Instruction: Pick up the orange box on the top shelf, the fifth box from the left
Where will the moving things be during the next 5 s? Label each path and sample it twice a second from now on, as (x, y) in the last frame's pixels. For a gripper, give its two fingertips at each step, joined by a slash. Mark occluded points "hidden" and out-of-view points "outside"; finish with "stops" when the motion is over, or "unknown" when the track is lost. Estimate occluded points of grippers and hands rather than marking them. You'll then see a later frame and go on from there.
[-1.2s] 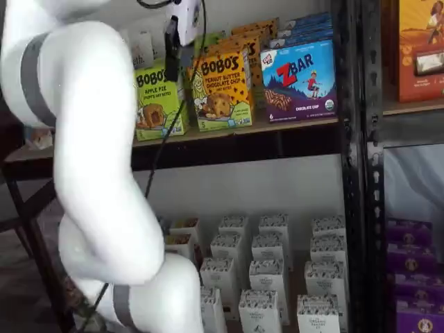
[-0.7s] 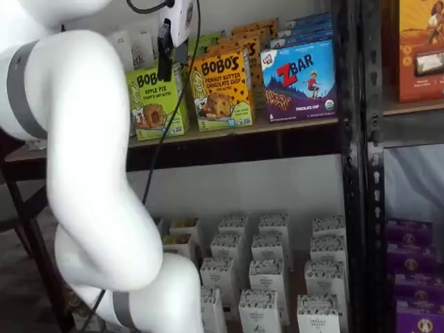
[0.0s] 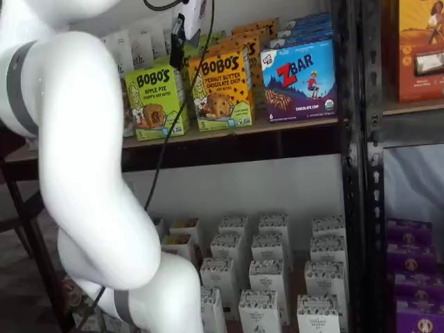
gripper: (178, 65)/(193, 45) (195, 61)/(209, 37) (211, 72)/(223, 48) (218, 79)/(227, 58) (219, 81)/(228, 63) (220, 84)/(229, 66) (220, 84)/(228, 68) (221, 84)/(227, 72) stops

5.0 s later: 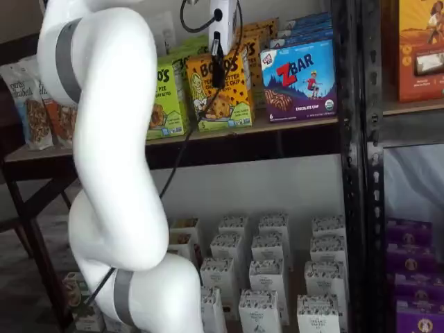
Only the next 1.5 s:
orange Bobo's peanut butter chocolate chip box: (221, 89) (220, 89) (217, 87) (212, 85)
gripper: (221, 83)/(226, 73) (221, 83)/(225, 75) (218, 79)/(222, 71) (210, 75)/(214, 68)

